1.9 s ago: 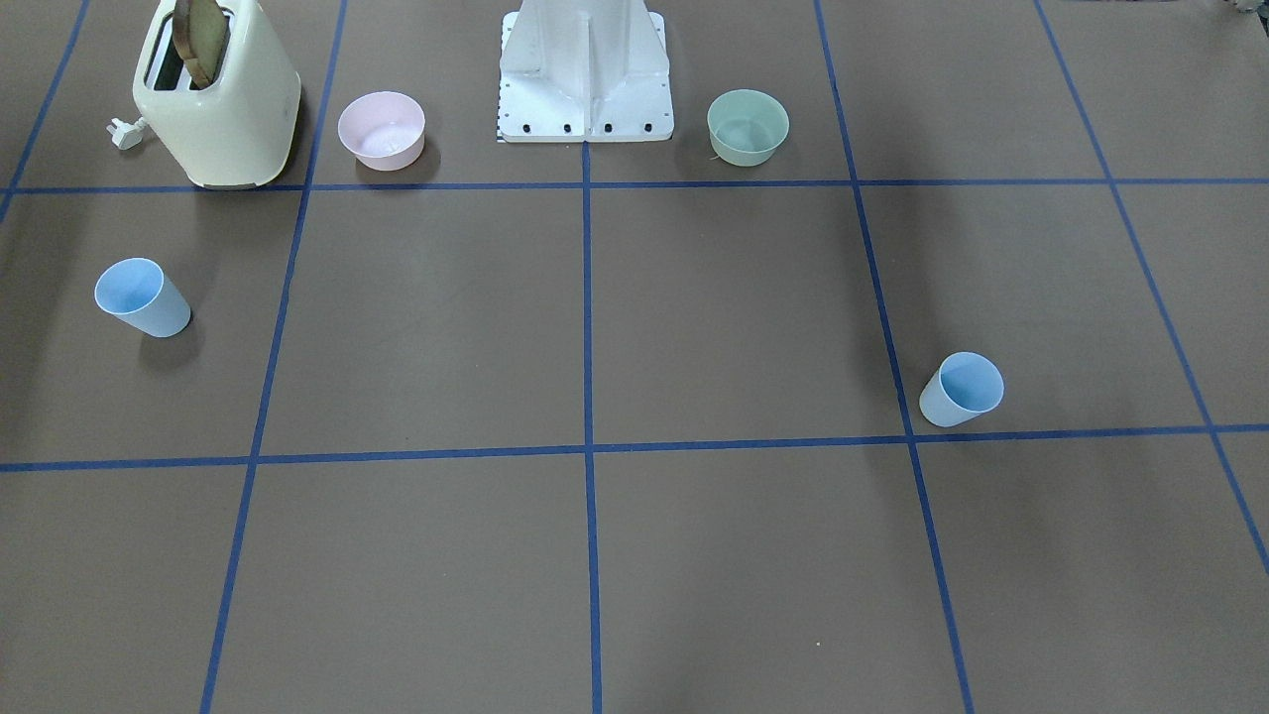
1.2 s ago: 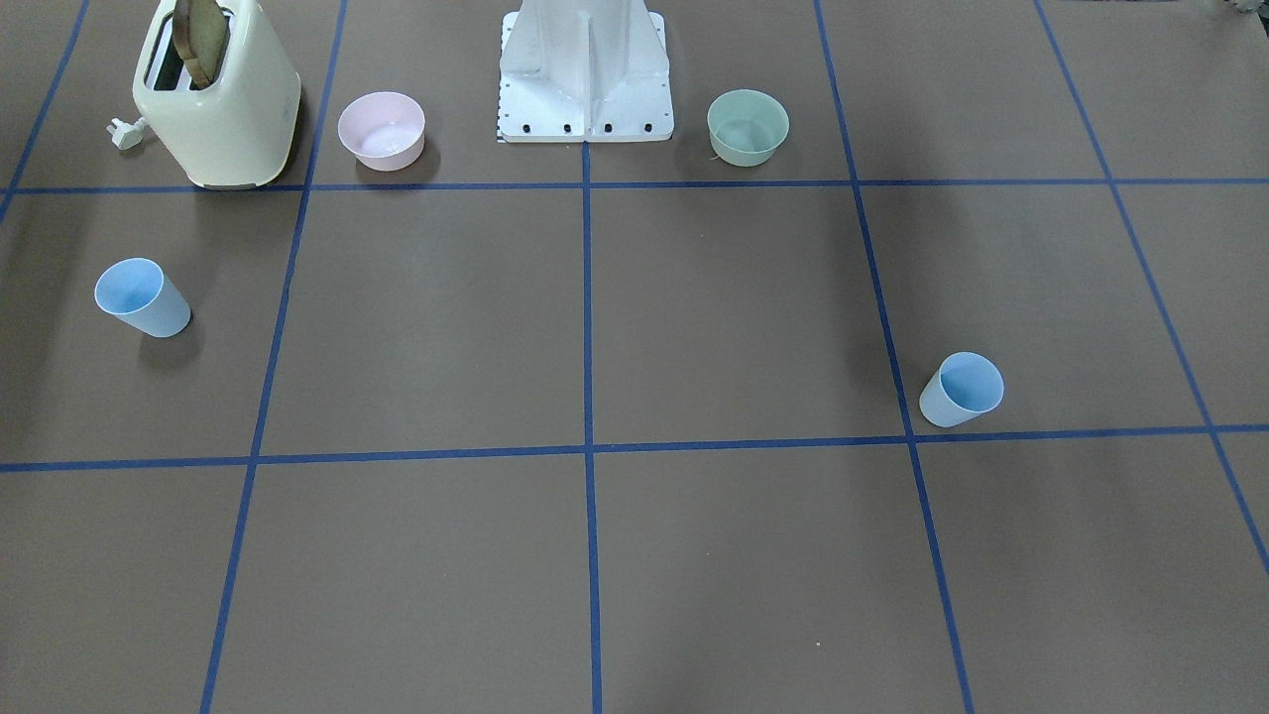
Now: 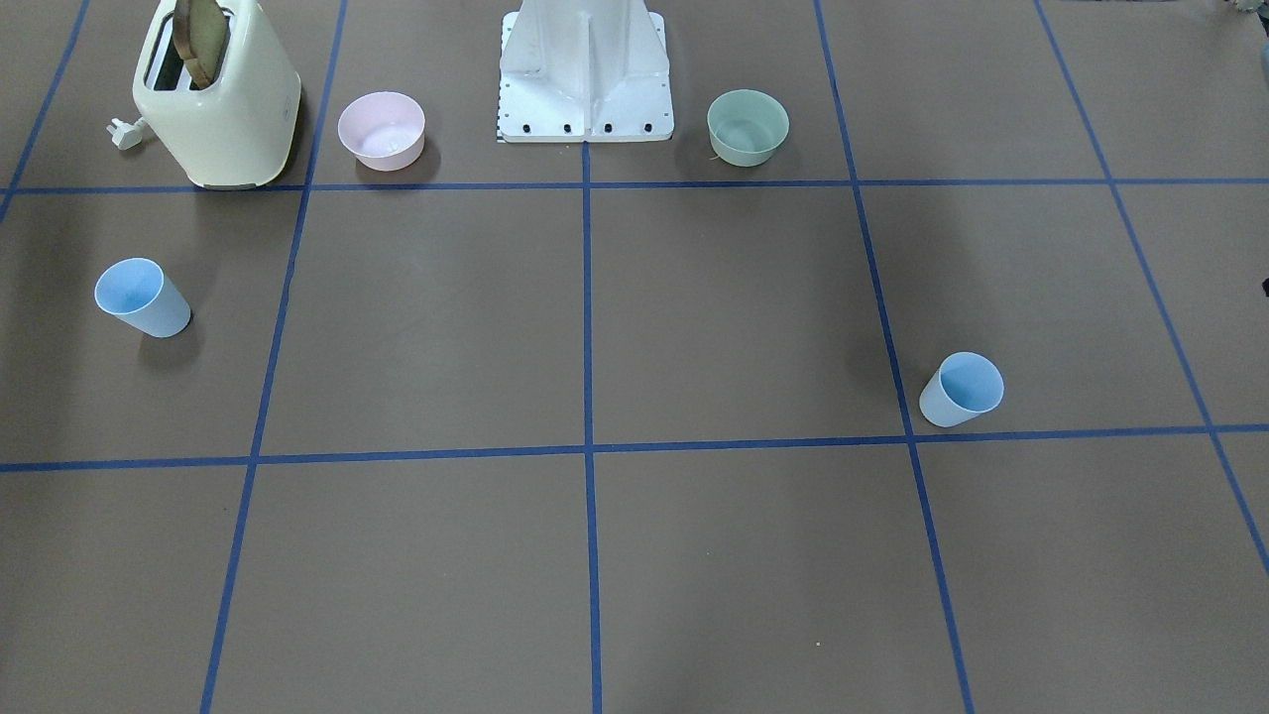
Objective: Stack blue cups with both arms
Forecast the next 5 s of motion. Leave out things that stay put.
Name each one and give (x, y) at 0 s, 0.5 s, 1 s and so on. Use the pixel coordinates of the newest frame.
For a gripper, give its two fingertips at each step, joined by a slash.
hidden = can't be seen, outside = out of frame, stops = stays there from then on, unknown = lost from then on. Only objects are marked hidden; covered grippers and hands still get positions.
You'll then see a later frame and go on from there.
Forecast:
light blue cup: (962, 389) (962, 389) (962, 389) (958, 389) (940, 376) (853, 348) (669, 323) (601, 307) (589, 299) stops
right gripper: outside outside (989, 383)/(1055, 387) (986, 387)/(1019, 389) (969, 379)/(978, 379) (884, 352)/(892, 352) (698, 324)/(705, 325) (627, 308)/(635, 310) (614, 298)/(637, 303) (613, 289)/(682, 300) (839, 326)/(934, 347)

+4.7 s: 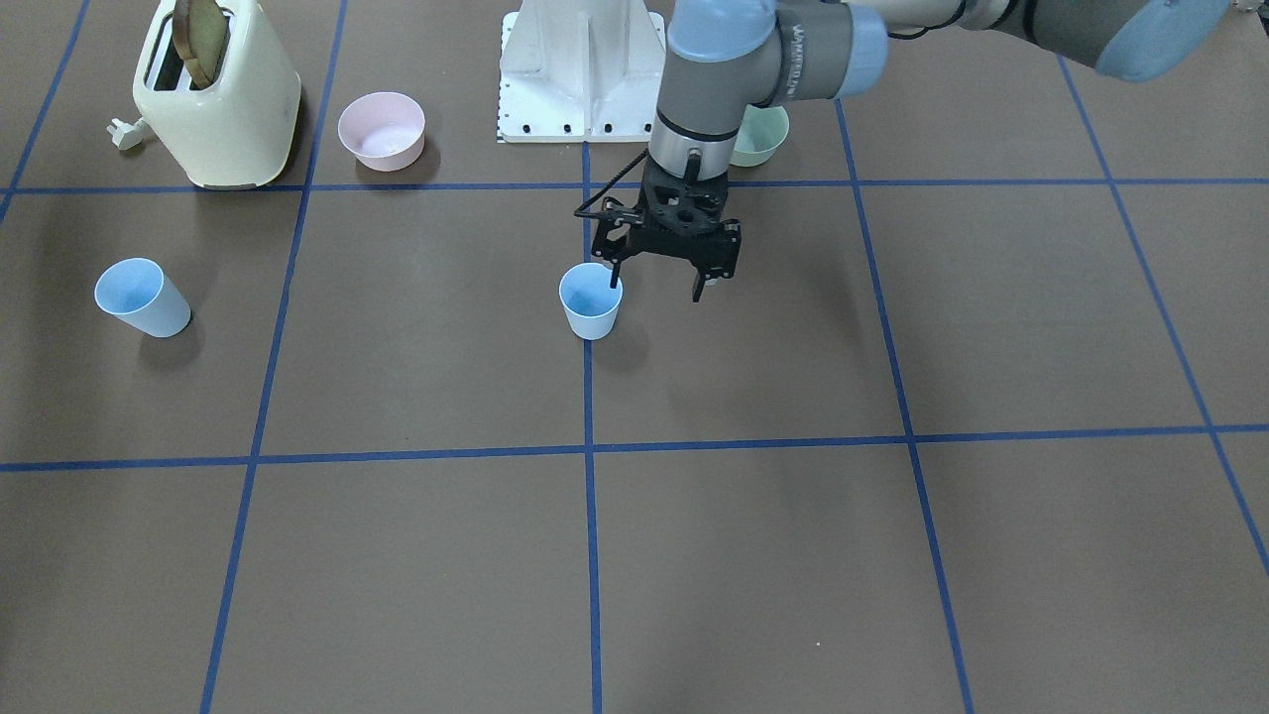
light blue cup: (143, 296) (143, 296) (143, 296) (143, 296) (143, 296) (149, 291) (196, 291) (367, 306) (538, 273) (583, 265) (592, 267)
left gripper: outside outside outside outside (125, 296)/(79, 305) (123, 292)/(96, 298) (162, 293)/(152, 295) (329, 306)/(319, 308) (505, 268)/(495, 270) (554, 259)/(544, 260) (565, 260)/(556, 260)
right gripper: (613, 286)/(696, 299) (947, 345)/(1047, 369) outside outside outside outside outside outside outside outside outside

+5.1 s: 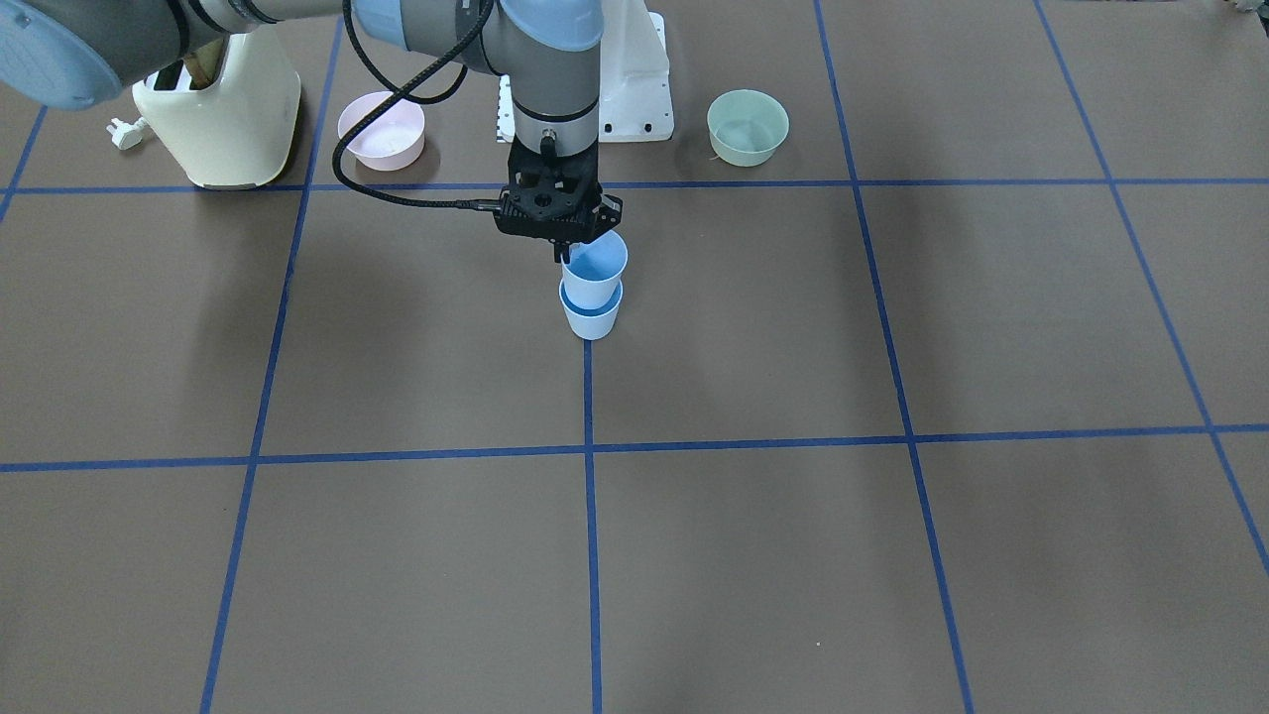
light blue cup: (593, 268) (595, 293) stops
left gripper: (567, 260)/(557, 260) (576, 267)/(539, 265) (530, 311)/(452, 306) (386, 372)/(275, 374) (260, 413)/(135, 424) outside outside outside outside outside outside

